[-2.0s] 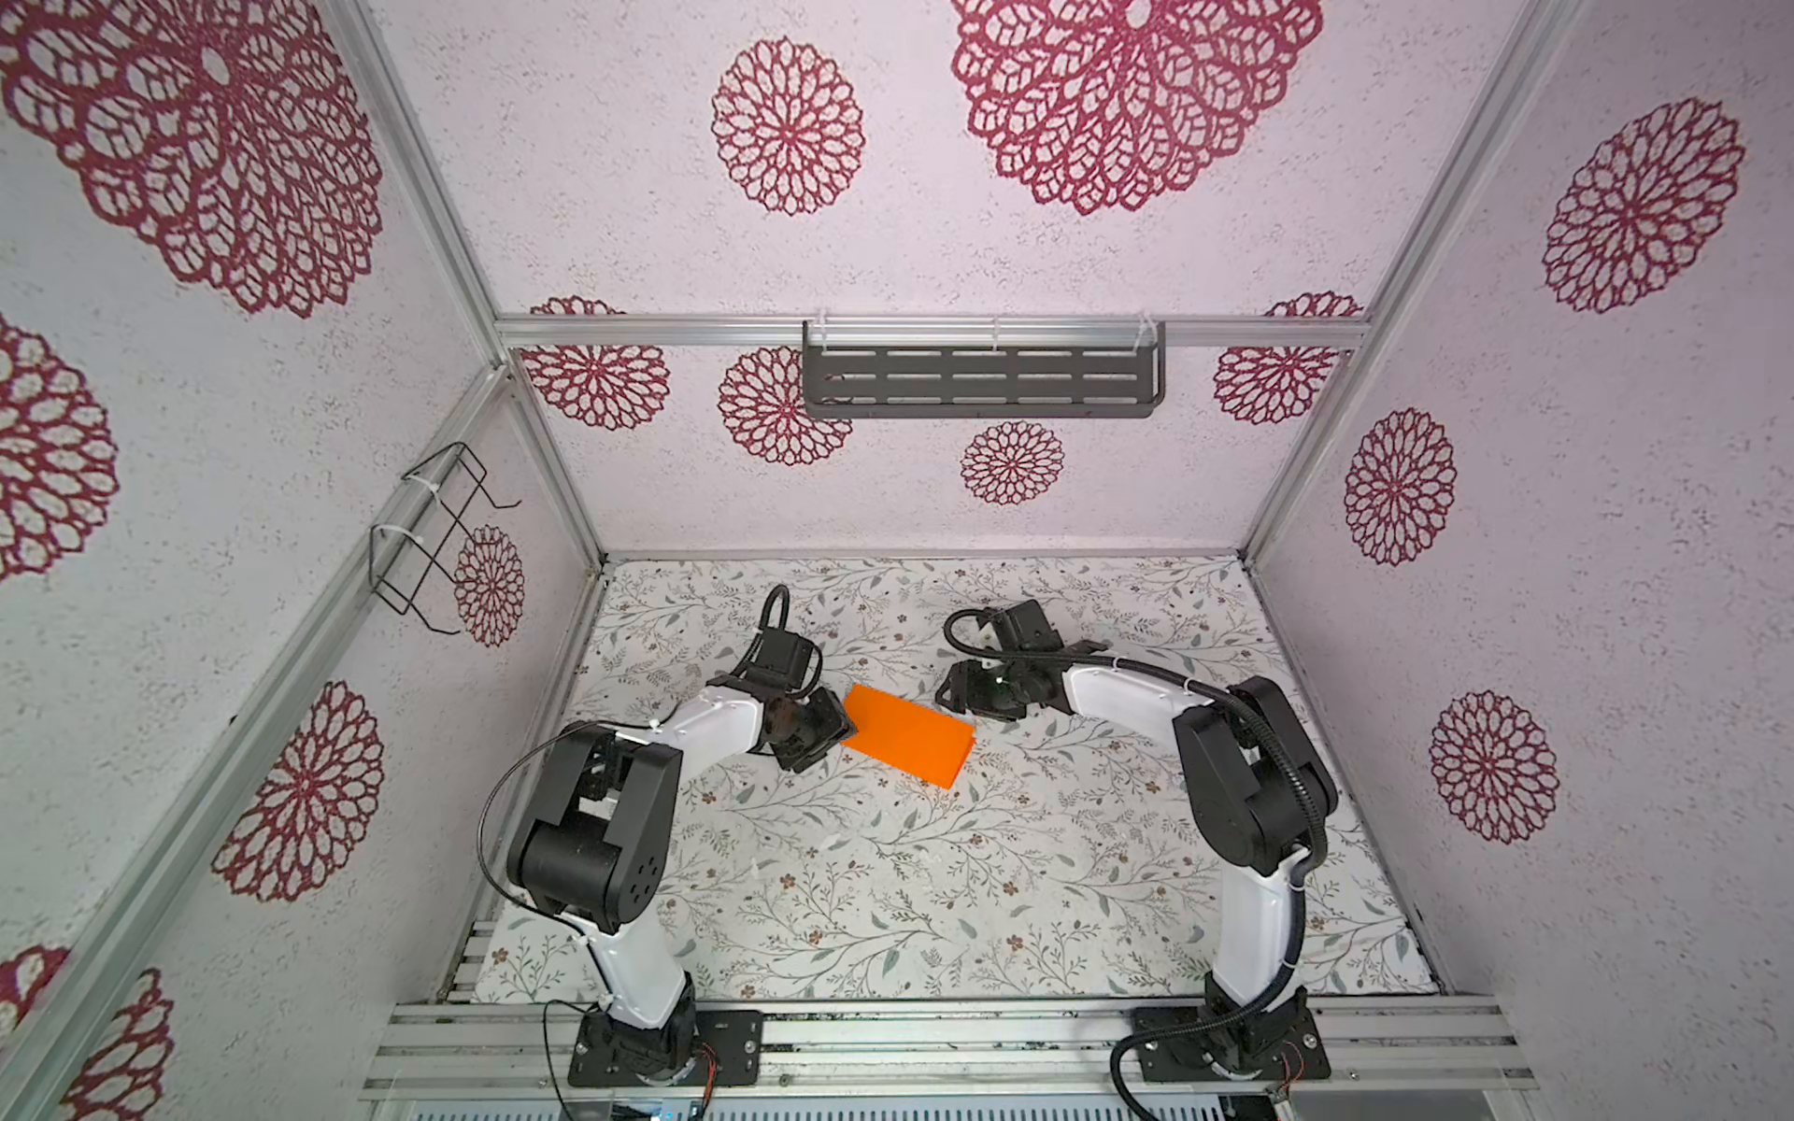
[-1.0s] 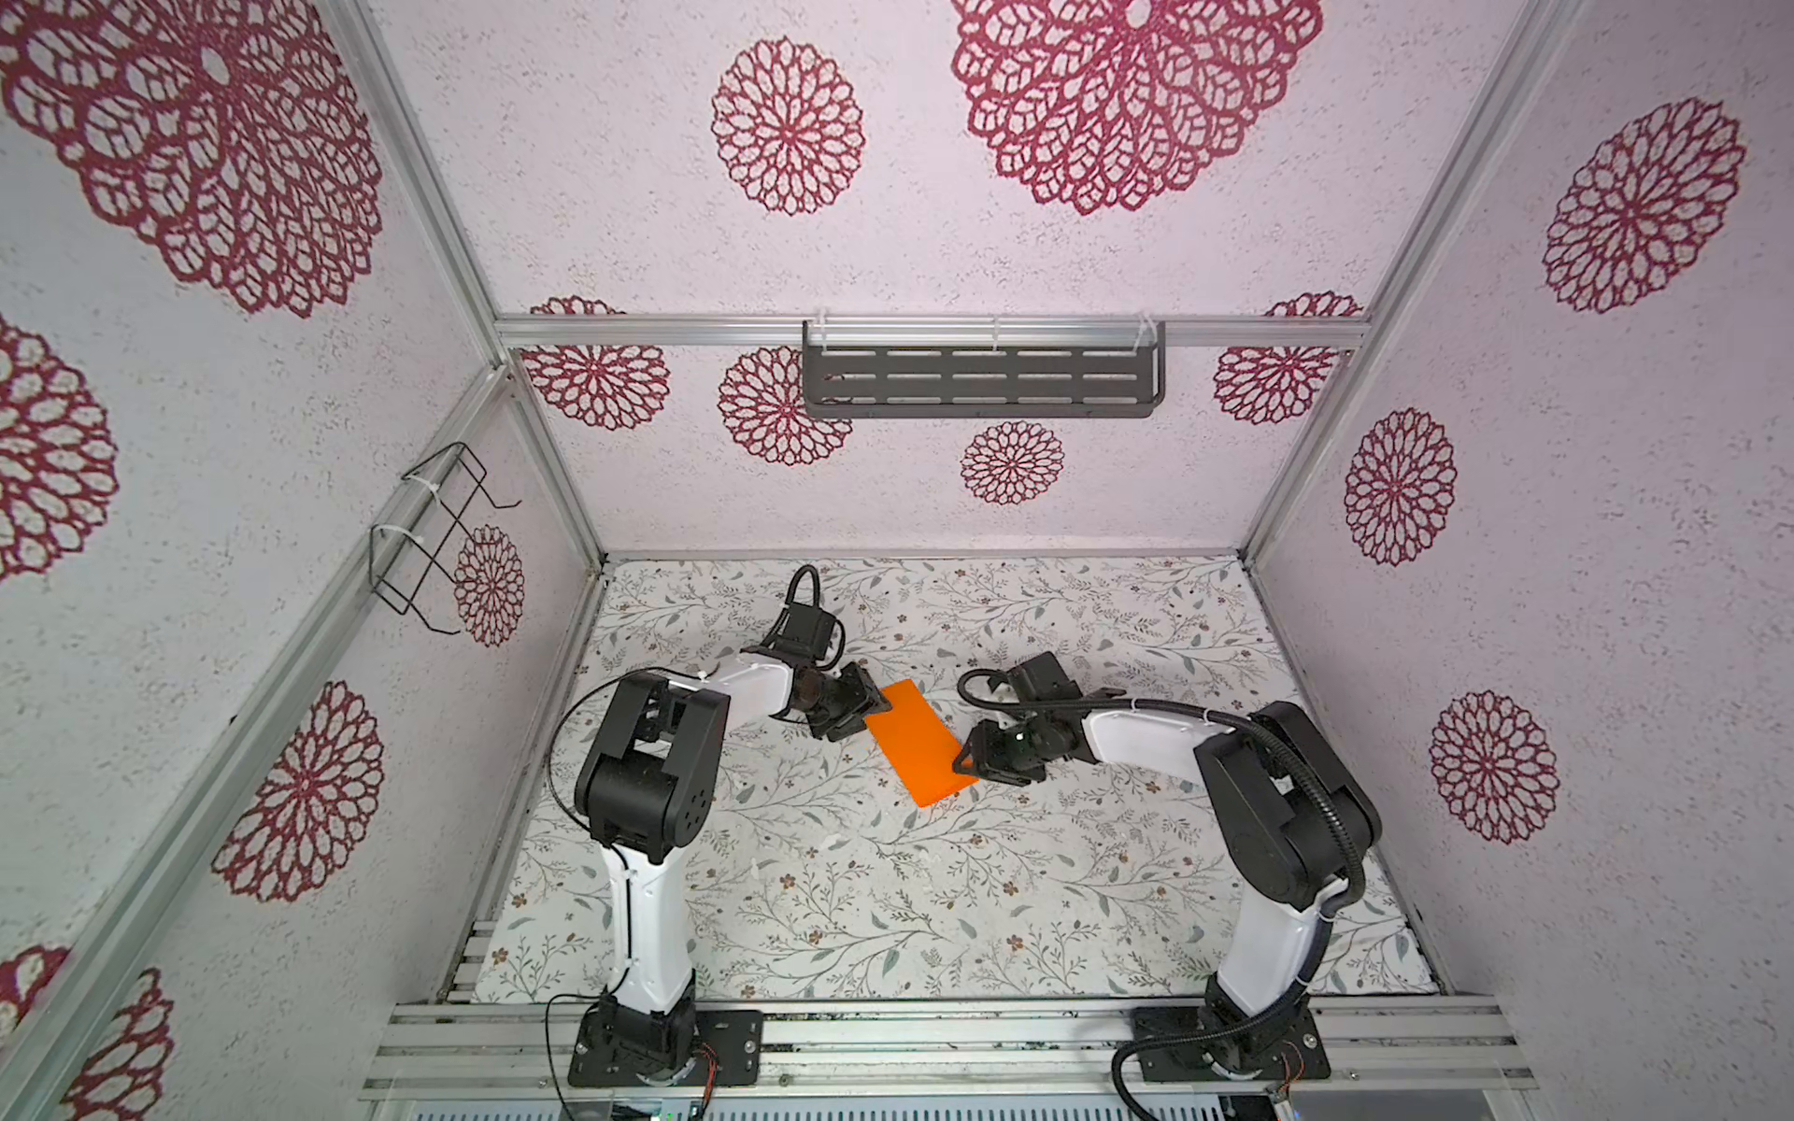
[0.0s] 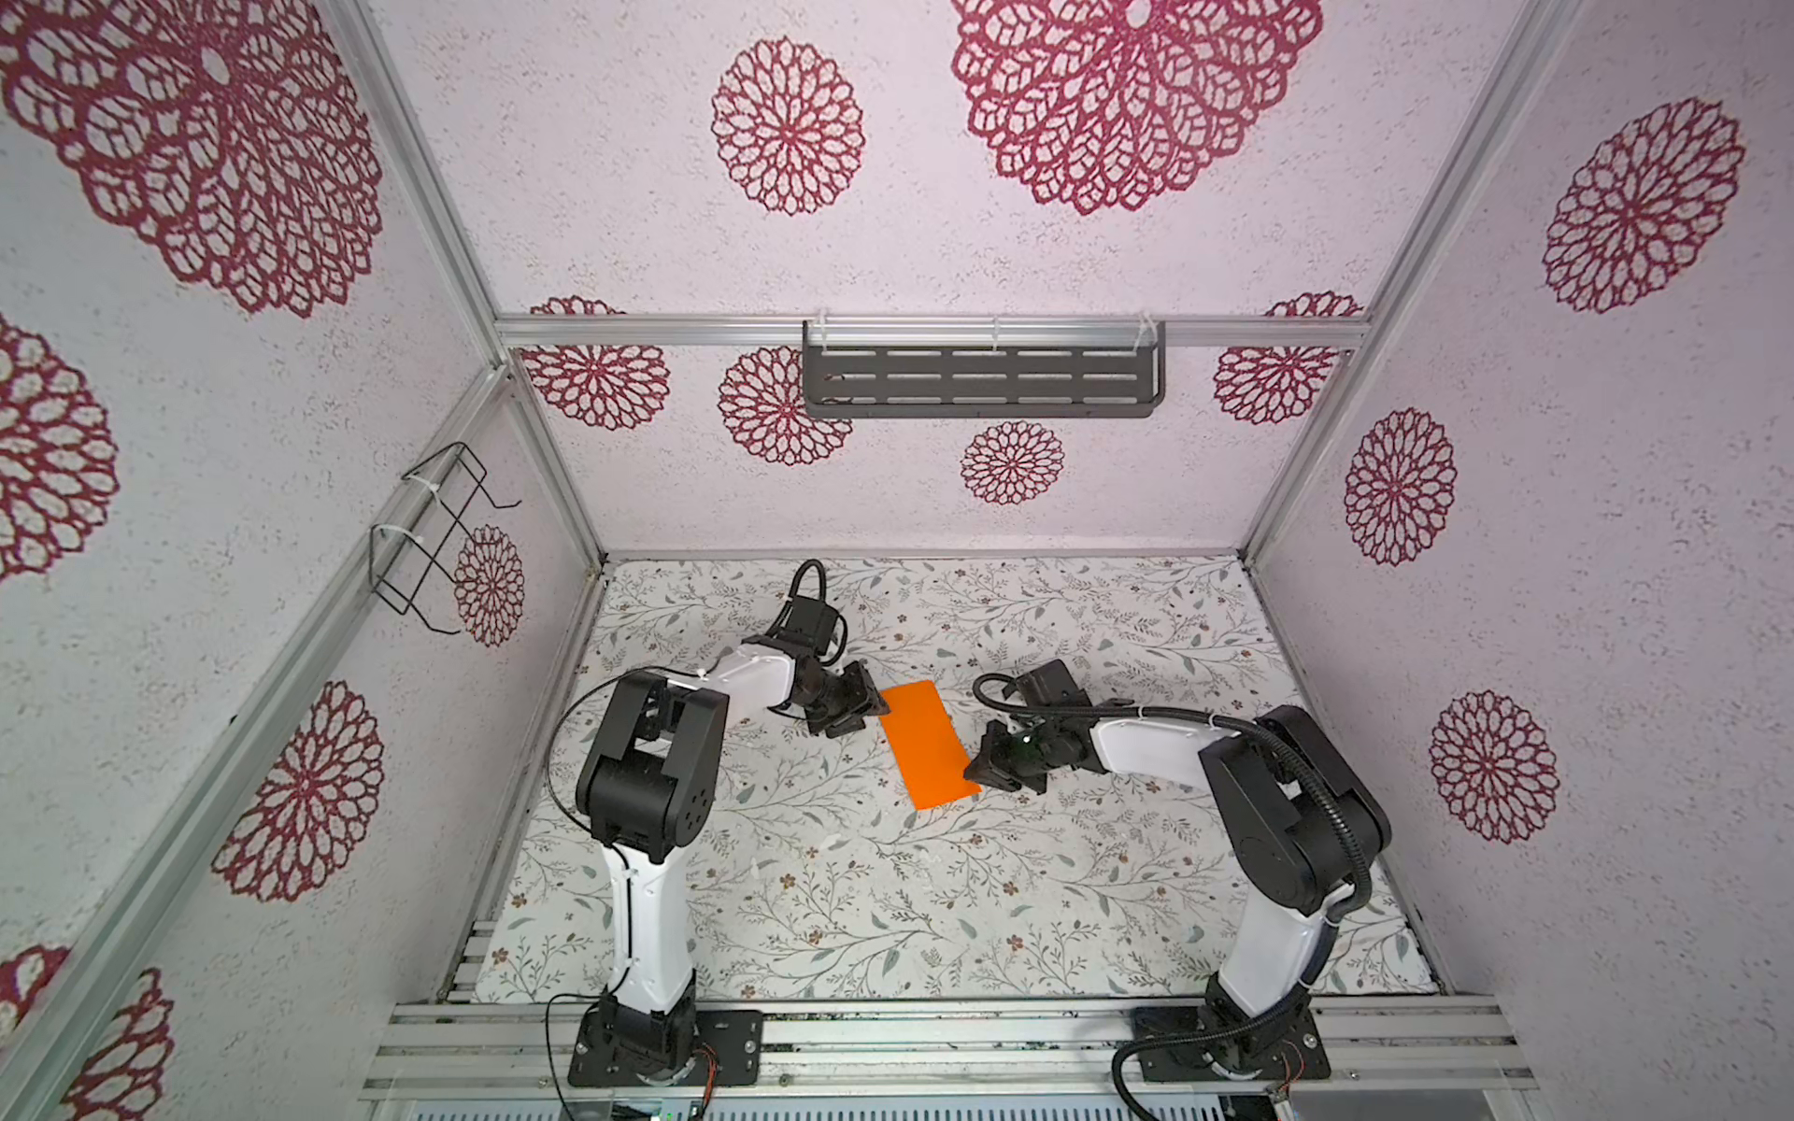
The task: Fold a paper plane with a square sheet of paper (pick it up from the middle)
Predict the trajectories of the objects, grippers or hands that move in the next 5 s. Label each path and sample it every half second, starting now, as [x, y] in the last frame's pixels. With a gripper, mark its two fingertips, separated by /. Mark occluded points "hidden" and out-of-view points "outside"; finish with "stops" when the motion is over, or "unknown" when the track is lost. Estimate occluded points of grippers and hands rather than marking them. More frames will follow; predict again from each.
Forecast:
robot's left gripper: [867, 723]/[889, 710] [905, 731]/[915, 726] [905, 735]/[913, 731] [904, 735]/[911, 731] [904, 735]/[911, 731] [894, 721]/[907, 715] stops
robot's right gripper: [966, 774]/[969, 775] [968, 778]/[971, 779] [965, 776]/[971, 779] [943, 751]/[945, 752] [923, 755]/[926, 756] [923, 758]/[927, 760] [916, 752]/[920, 754] stops

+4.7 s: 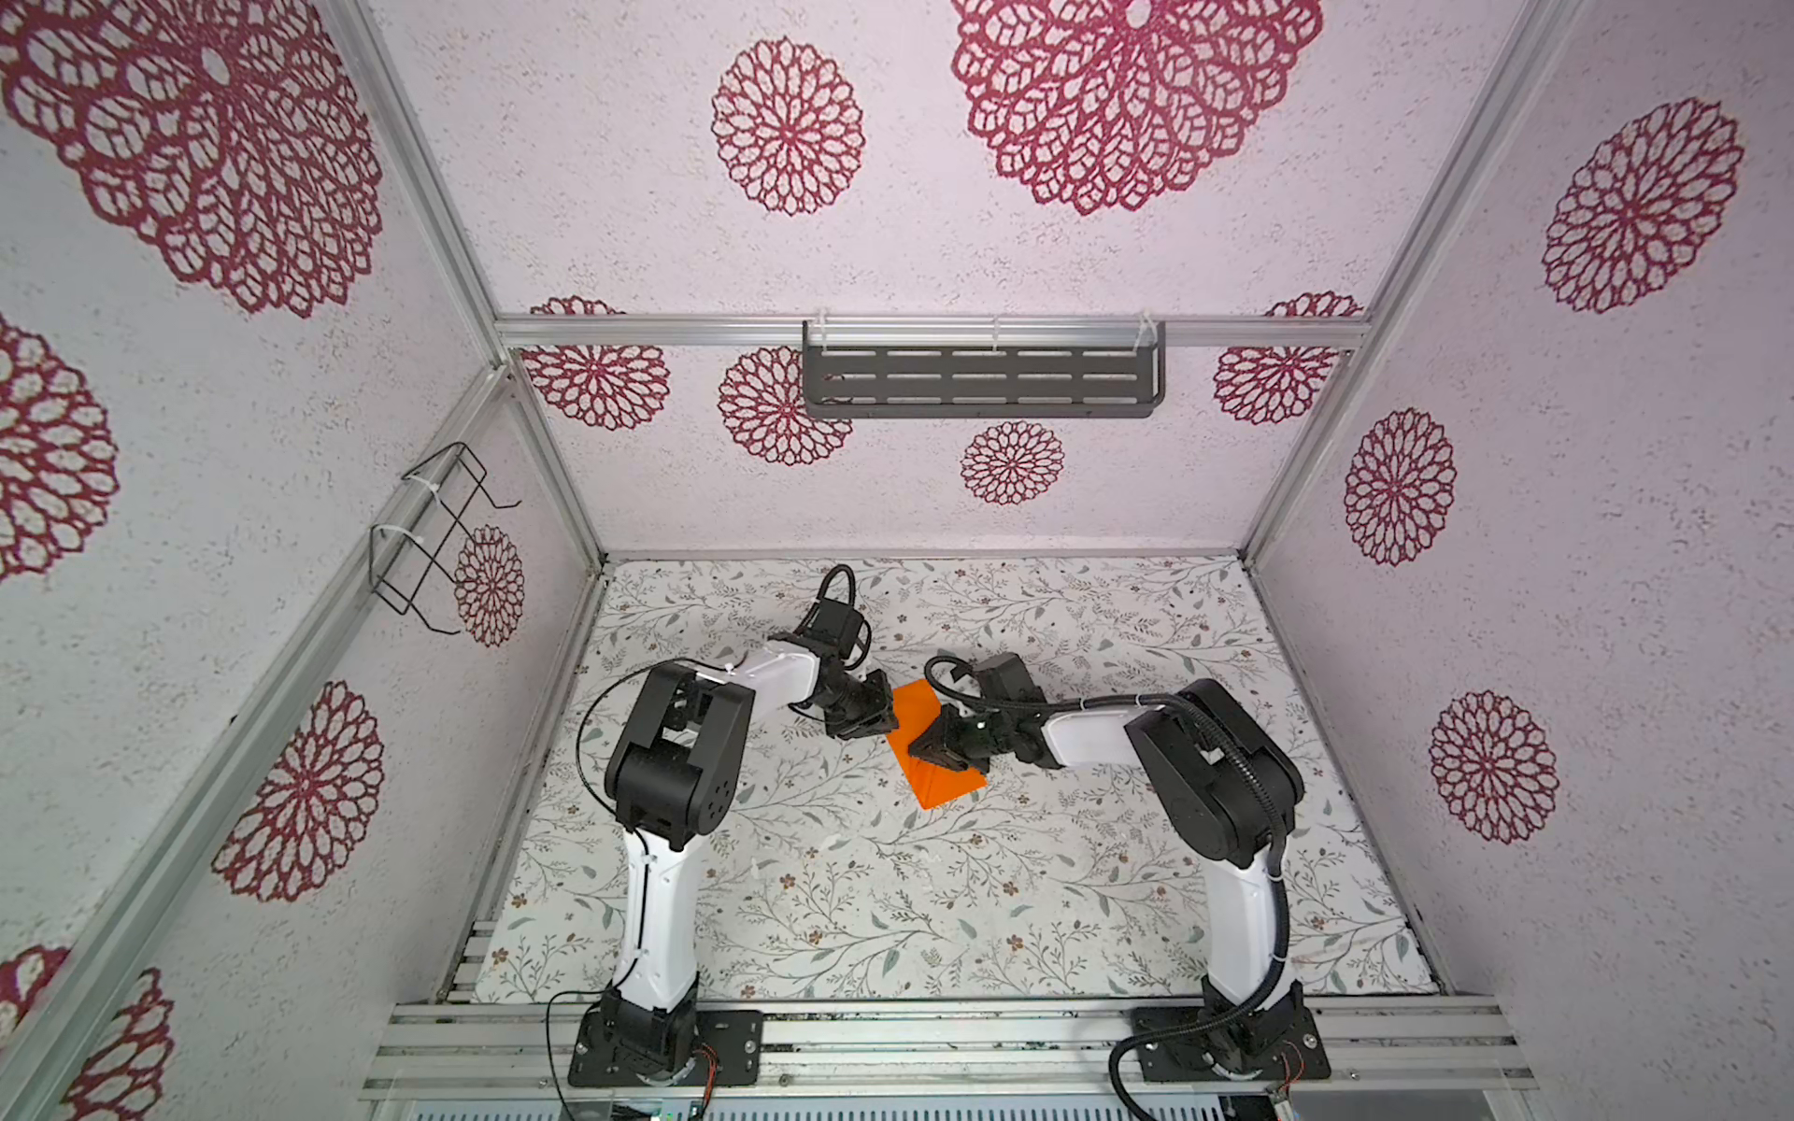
robot's right gripper: [910, 749]/[914, 751] [910, 747]/[914, 749] [915, 748]/[917, 749] [915, 747]/[917, 748] [910, 742]/[918, 748] [908, 741]/[918, 747] [915, 747]/[918, 749] [915, 747]/[918, 749] [936, 745]/[956, 751] stops

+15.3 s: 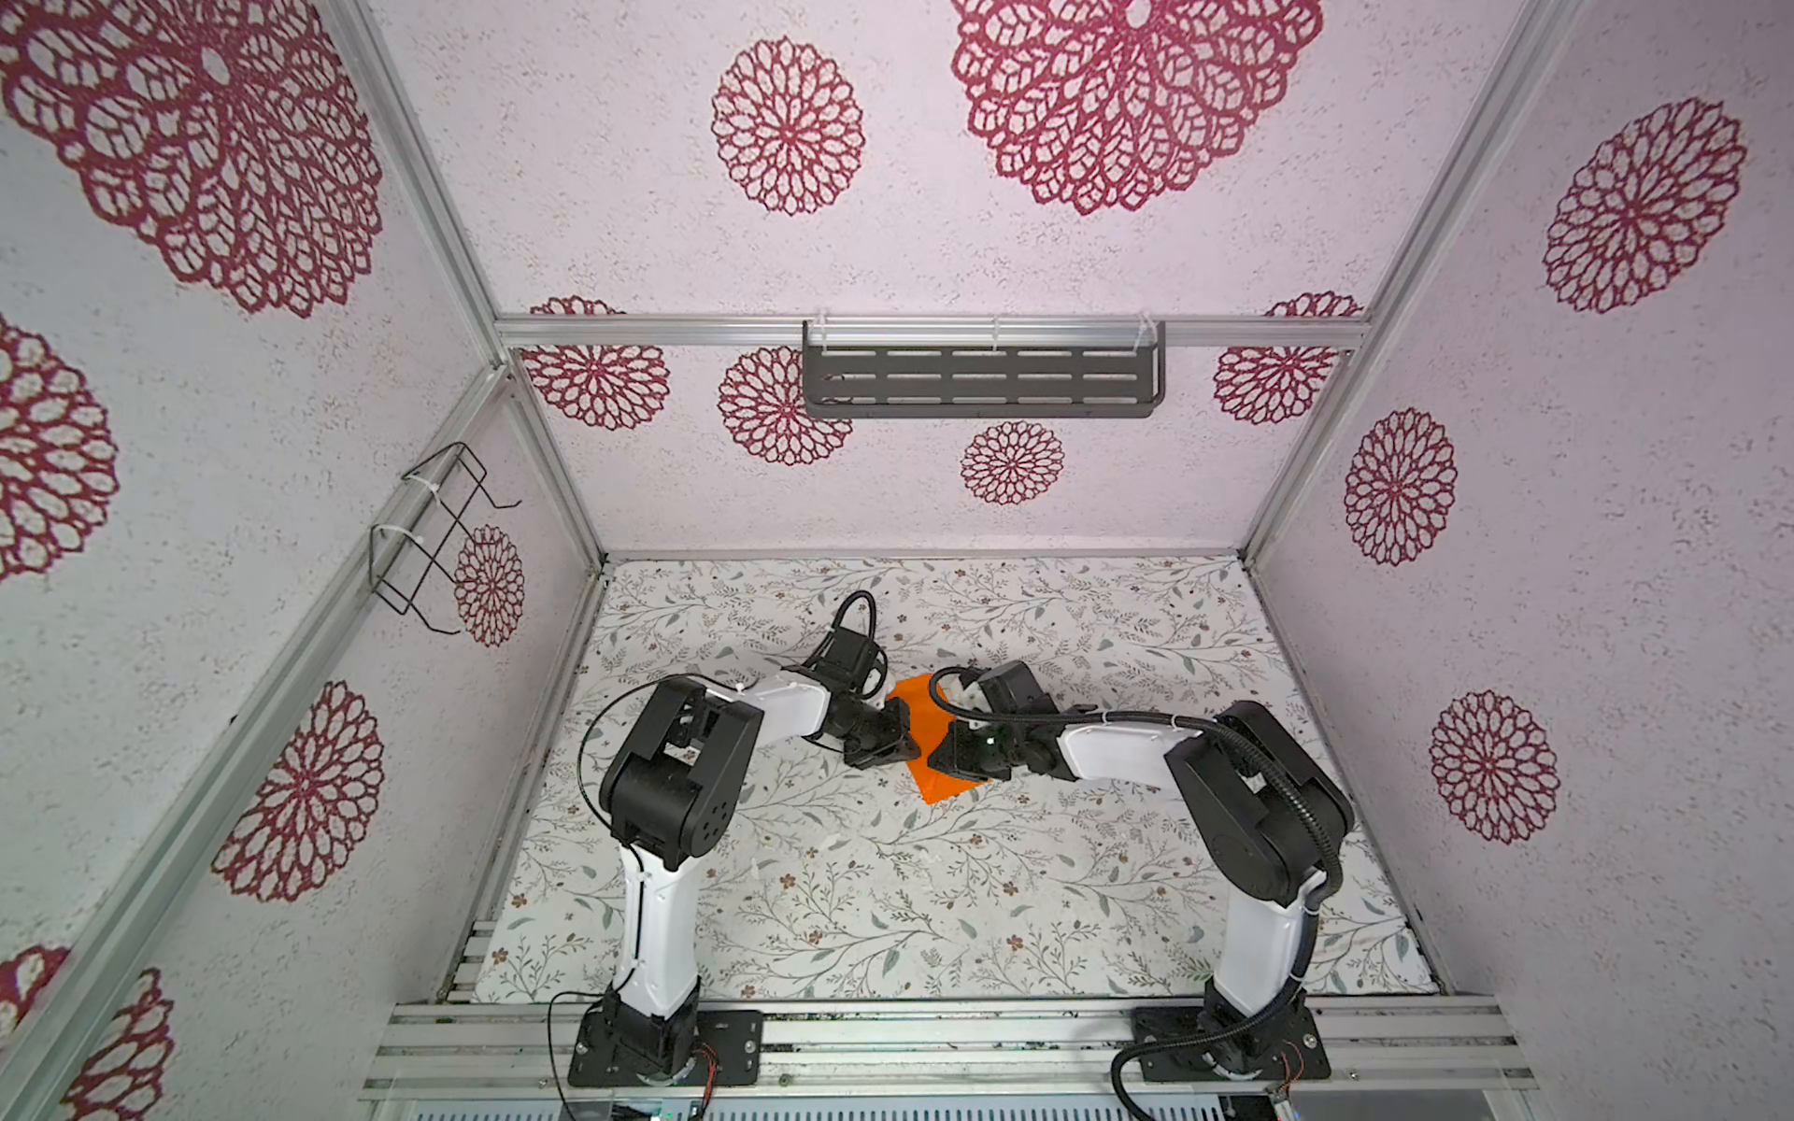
robot's right gripper: [928, 763]/[933, 764] [931, 756]/[935, 758] [940, 736]/[944, 737] [941, 727]/[945, 729] [971, 709]/[976, 711] [939, 726]/[943, 728] [945, 732]/[949, 735] [954, 734]/[958, 738] [957, 739]/[962, 743] [921, 735]/[926, 737] [924, 741]/[929, 743]

